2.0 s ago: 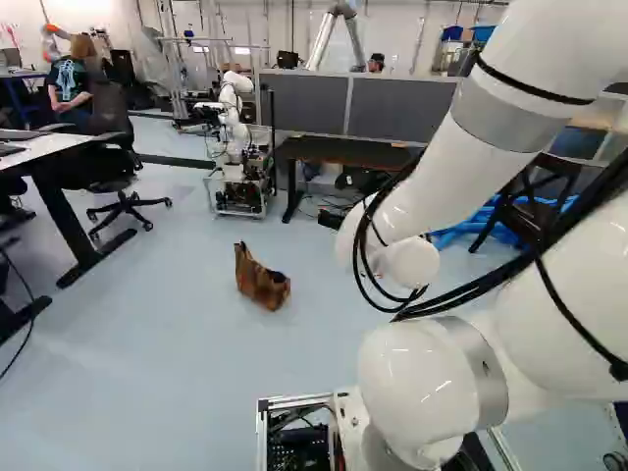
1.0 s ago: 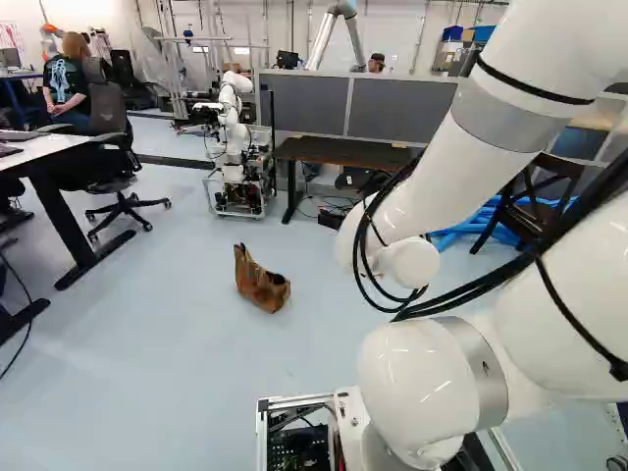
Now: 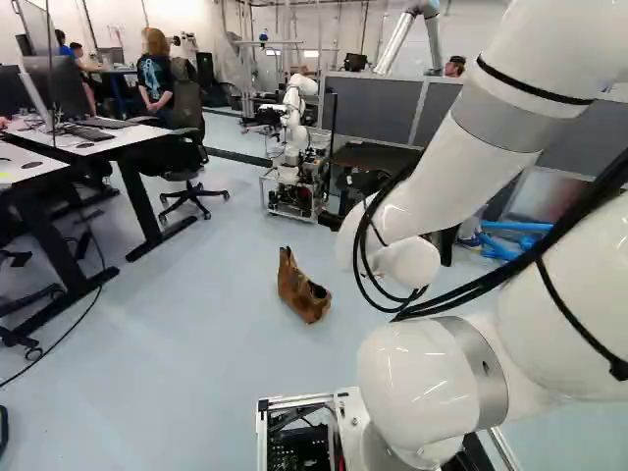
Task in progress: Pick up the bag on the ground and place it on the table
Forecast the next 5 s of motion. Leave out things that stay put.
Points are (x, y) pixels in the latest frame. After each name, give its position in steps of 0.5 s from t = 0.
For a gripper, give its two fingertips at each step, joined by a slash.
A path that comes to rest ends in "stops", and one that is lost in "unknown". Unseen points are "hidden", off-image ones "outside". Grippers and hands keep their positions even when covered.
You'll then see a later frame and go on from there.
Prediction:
brown paper bag: (302, 289) (325, 298) stops
robot's right gripper: (325, 211)/(367, 210) (325, 211)/(367, 210) (323, 206)/(364, 205) (325, 203)/(364, 204) (326, 207)/(363, 209) (325, 216)/(359, 218) (322, 227)/(355, 228) (320, 236)/(351, 237) (319, 244)/(349, 246) (319, 249)/(348, 252) (318, 258)/(347, 259)

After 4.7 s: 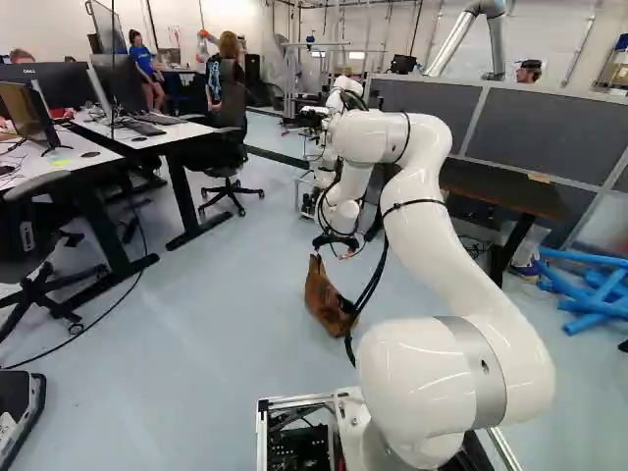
robot's right gripper: (319, 252)/(348, 254) (318, 262)/(347, 263) (318, 270)/(345, 268) (318, 278)/(343, 270) (319, 287)/(341, 275) (318, 295)/(341, 283) (318, 299)/(340, 287) (325, 297)/(333, 293) (328, 294)/(330, 293) (331, 296)/(332, 295) (334, 300)/(335, 300)

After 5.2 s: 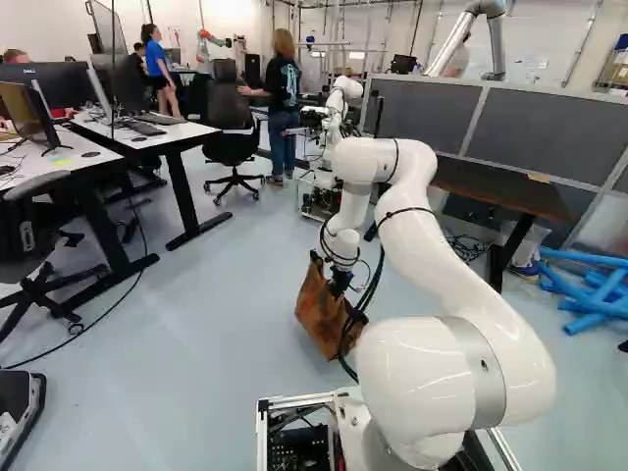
brown paper bag: (329, 311) (331, 310) (334, 308) (335, 301) (335, 294) (335, 289) (334, 292) (332, 292) (329, 290) (328, 285) (334, 274)
robot's right gripper: (335, 302)/(337, 301) (339, 301)/(341, 300) (341, 297)/(343, 296) (342, 291)/(344, 291) (343, 285)/(344, 284) (343, 279)/(345, 278) (342, 282)/(344, 281) (340, 279)/(342, 278) (337, 275)/(339, 275) (335, 269)/(337, 268) (341, 260)/(343, 260)

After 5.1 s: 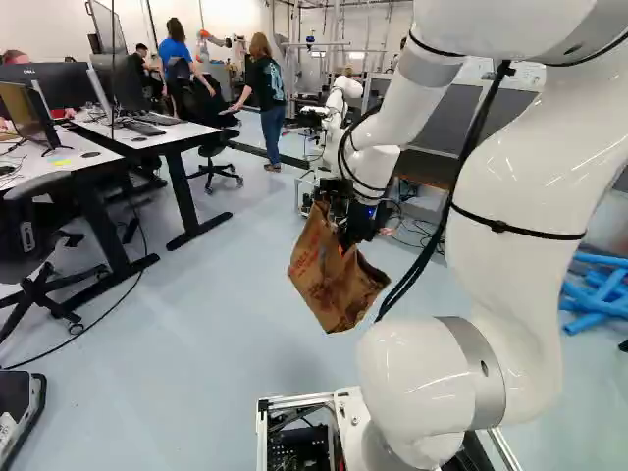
brown paper bag: (336, 272) (345, 258) (352, 246) (352, 244) (350, 237) (347, 223) (347, 210) (346, 202) (346, 196) stops
robot's right gripper: (342, 258)/(344, 257) (351, 245)/(353, 244) (358, 233)/(360, 232) (357, 227)/(359, 226) (355, 222)/(357, 221) (352, 204)/(354, 204) (351, 192)/(353, 191) (352, 182)/(354, 182) stops

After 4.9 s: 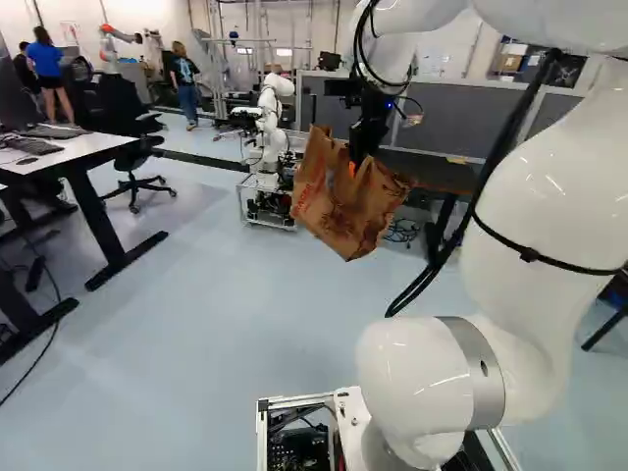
brown paper bag: (347, 196) (347, 196) (347, 196) (347, 196) (348, 196) (349, 196) (348, 196) (347, 196) (347, 193) (342, 188) (339, 186)

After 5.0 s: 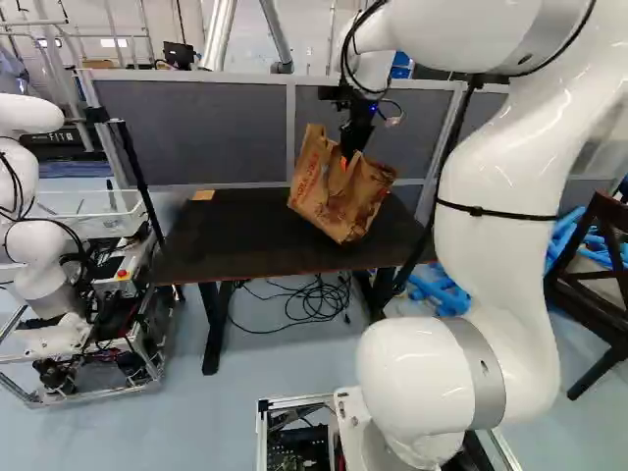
brown paper bag: (339, 186) (338, 191) (332, 198) (331, 199) (329, 199) (329, 200) (329, 200) (329, 200) (329, 200) (328, 198) (324, 190)
robot's right gripper: (345, 171)/(347, 171) (344, 177)/(345, 176) (342, 184)/(344, 183) (341, 186)/(344, 185) (331, 185)/(355, 179) (327, 179)/(356, 172) (321, 171)/(350, 163) (319, 162)/(349, 153) (319, 154)/(349, 144) stops

